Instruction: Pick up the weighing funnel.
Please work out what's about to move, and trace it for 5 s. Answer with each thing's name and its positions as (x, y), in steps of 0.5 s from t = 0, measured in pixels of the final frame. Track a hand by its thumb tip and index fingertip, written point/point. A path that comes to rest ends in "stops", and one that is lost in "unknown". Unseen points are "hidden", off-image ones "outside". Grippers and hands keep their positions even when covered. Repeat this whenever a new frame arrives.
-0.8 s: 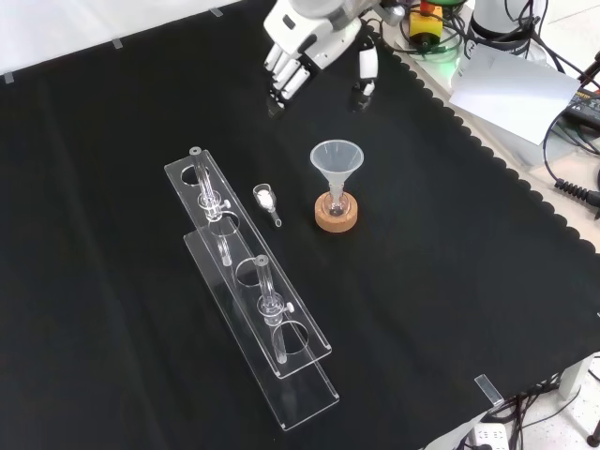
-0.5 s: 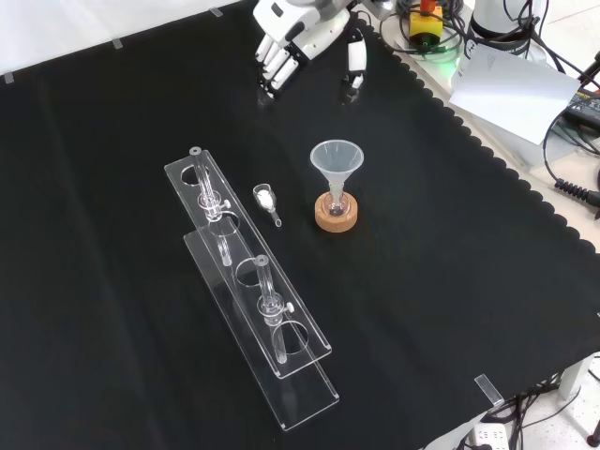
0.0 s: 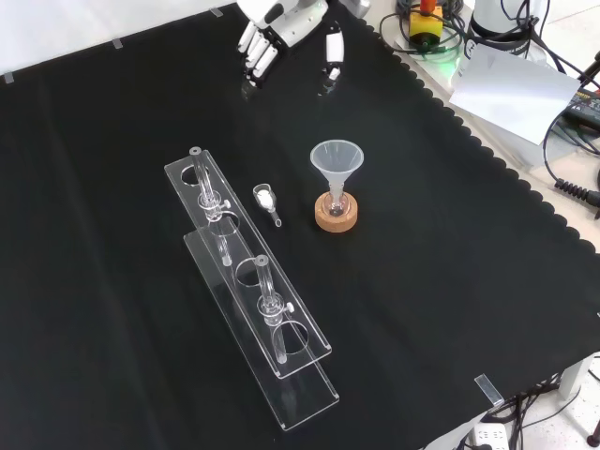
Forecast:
white five-fingered robot hand: (323, 92)/(247, 95) (308, 96)/(236, 98) (301, 120)/(236, 126) (295, 142)/(235, 150) (293, 155)/(236, 162) (291, 169)/(236, 175) (289, 180)/(236, 186) (289, 185)/(238, 193) (287, 191)/(241, 198) (285, 193)/(242, 200) (285, 195)/(244, 202)

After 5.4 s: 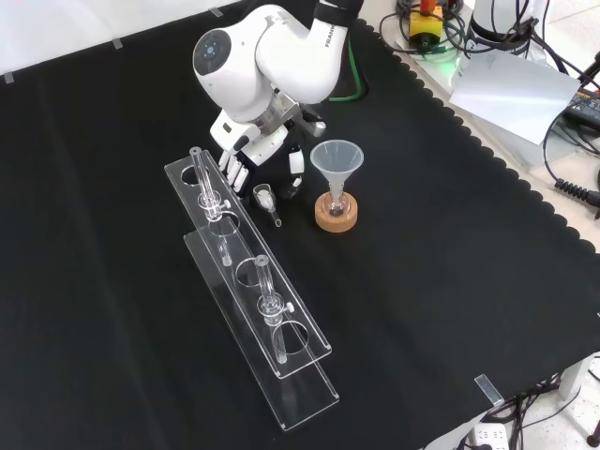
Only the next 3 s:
small glass weighing funnel with white powder: (266, 202) (267, 202) (271, 202) (274, 200) (268, 189) (261, 170) (258, 148)
white five-fingered robot hand: (286, 196)/(245, 203) (287, 197)/(248, 204) (289, 197)/(255, 203) (289, 196)/(259, 200) (284, 184)/(254, 188) (278, 164)/(246, 168) (276, 143)/(242, 146)

